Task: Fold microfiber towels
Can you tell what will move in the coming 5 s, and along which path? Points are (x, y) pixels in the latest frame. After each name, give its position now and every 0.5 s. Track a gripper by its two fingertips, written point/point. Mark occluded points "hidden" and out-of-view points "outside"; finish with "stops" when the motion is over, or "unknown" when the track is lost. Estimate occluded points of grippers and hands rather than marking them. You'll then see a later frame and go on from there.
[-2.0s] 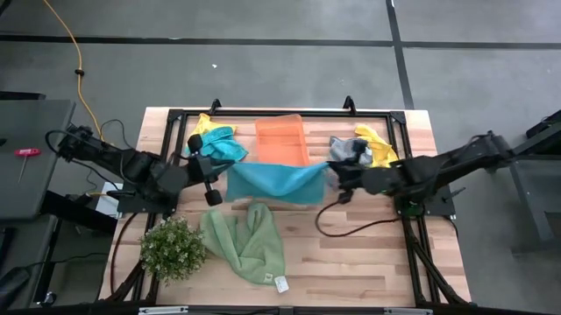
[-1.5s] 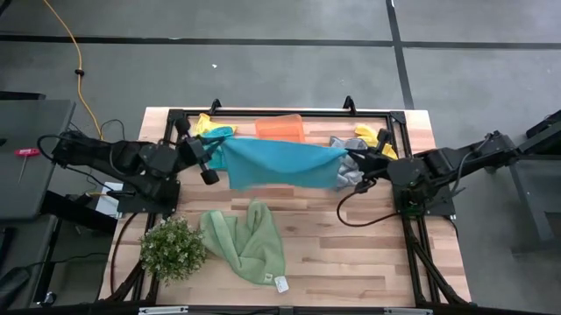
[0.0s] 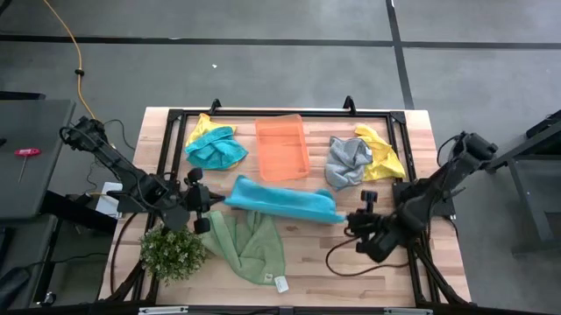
light blue microfiber towel: (282, 201) (282, 205) (282, 208) (281, 213) (275, 224) (275, 241) (274, 248) stops
robot's left gripper: (225, 199)/(225, 199) (232, 224)/(232, 224) (233, 214)/(233, 214) (224, 206)/(224, 206) (218, 240)/(218, 240) (212, 277)/(212, 277) (226, 256)/(226, 256) stops
robot's right gripper: (346, 218)/(346, 218) (352, 230)/(352, 230) (354, 218)/(354, 218) (353, 216)/(353, 216) (349, 237)/(349, 237) (356, 274)/(356, 274) (340, 251)/(340, 251) (322, 288)/(319, 280) (318, 303)/(311, 291) stops

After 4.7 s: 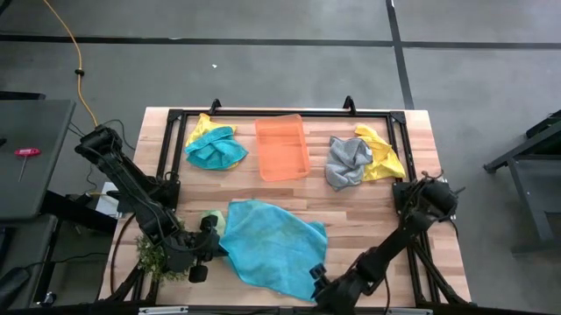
light blue microfiber towel: (274, 248) (274, 248) (274, 248) (275, 245) (276, 226) (283, 180) (286, 171) (284, 187) (287, 211) (290, 227) (292, 228)
robot's left gripper: (228, 255)/(228, 255) (228, 255)/(228, 255) (228, 255)/(228, 255) (228, 255)/(228, 255) (238, 222)/(238, 222) (231, 148)/(231, 148) (221, 146)/(221, 146) (224, 175)/(224, 175) (233, 223)/(233, 223) (232, 246)/(232, 246) (236, 247)/(236, 247)
robot's right gripper: (318, 309)/(312, 298) (318, 302)/(311, 292) (314, 298)/(312, 295) (314, 295)/(314, 295) (326, 233)/(326, 233) (342, 168)/(342, 168) (347, 168)/(347, 168) (343, 192)/(343, 192) (343, 233)/(343, 233) (348, 259)/(348, 259) (343, 259)/(343, 259)

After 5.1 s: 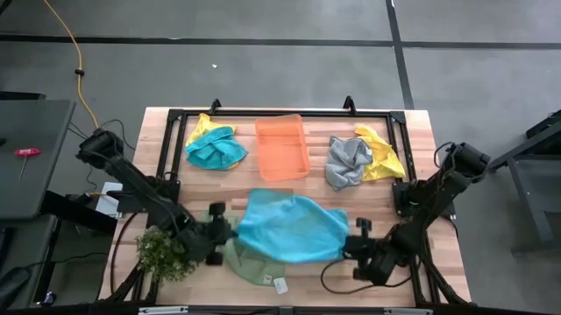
light blue microfiber towel: (292, 227) (295, 218) (298, 208) stops
robot's left gripper: (239, 234)/(239, 234) (243, 192)/(243, 192) (251, 183)/(251, 183) (253, 191)/(253, 191) (255, 185)/(256, 188) (256, 180)/(258, 188) (255, 185)/(256, 192) (252, 183)/(256, 189) stops
robot's right gripper: (342, 248)/(342, 248) (341, 220)/(341, 220) (348, 203)/(348, 203) (353, 202)/(353, 202) (355, 199)/(356, 198) (356, 196)/(363, 186) (361, 206)/(369, 196) stops

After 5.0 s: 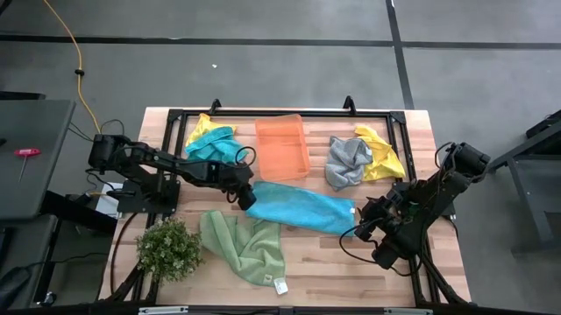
robot's left gripper: (251, 187)/(253, 189) (249, 185)/(254, 191) (254, 189)/(254, 189) (261, 180)/(261, 180) stops
robot's right gripper: (358, 207)/(366, 198) (358, 207)/(366, 198) (358, 207)/(366, 198) (357, 206)/(365, 196) (356, 204)/(365, 195) (354, 203)/(363, 194) (347, 203)/(355, 194) (347, 203)/(355, 197) (342, 210)/(348, 203) (347, 207)/(351, 201) (347, 205)/(351, 200)

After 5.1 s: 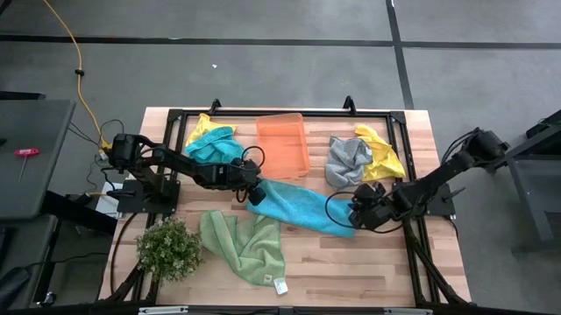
robot's left gripper: (260, 180)/(260, 180) (260, 181)/(260, 181) (260, 180)/(260, 181) (261, 181)/(261, 181) (261, 181)/(261, 181) (261, 181)/(261, 181) (263, 179)/(263, 179) (264, 183)/(264, 183) (262, 178)/(264, 184) (264, 209)/(264, 217) (253, 240)/(253, 241)
robot's right gripper: (348, 205)/(352, 200) (347, 203)/(351, 198) (354, 196)/(355, 196) (346, 209)/(346, 209) (358, 198)/(358, 198) (363, 196)/(363, 196) (354, 209)/(354, 209) (349, 219)/(349, 219) (347, 216)/(347, 216) (342, 219)/(342, 219) (342, 218)/(342, 218)

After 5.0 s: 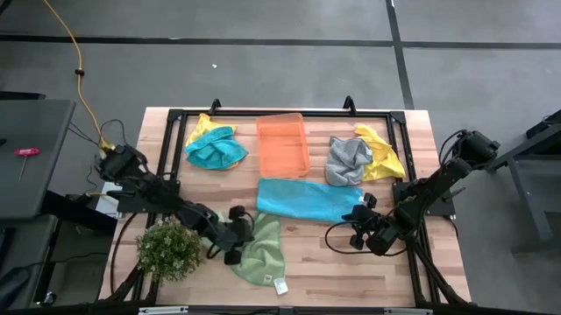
light blue microfiber towel: (309, 201) (309, 201) (309, 201) (309, 201) (309, 202) (299, 211) stops
green microfiber towel: (249, 244) (231, 227) (224, 220) stops
robot's left gripper: (253, 240)/(253, 241) (227, 217)/(227, 217) (235, 191)/(235, 191) (262, 196)/(262, 196) (267, 213)/(267, 213) (255, 221)/(255, 221) (259, 210)/(259, 210) (262, 208)/(262, 208) (266, 218)/(266, 218) stops
robot's right gripper: (342, 218)/(342, 218) (342, 218)/(342, 218) (342, 217)/(342, 217) (342, 208)/(342, 208) (346, 202)/(346, 202) (347, 199)/(347, 199) (340, 198)/(340, 198) (340, 199)/(340, 199) (342, 198)/(342, 198) (352, 195)/(352, 195) (357, 193)/(357, 193)

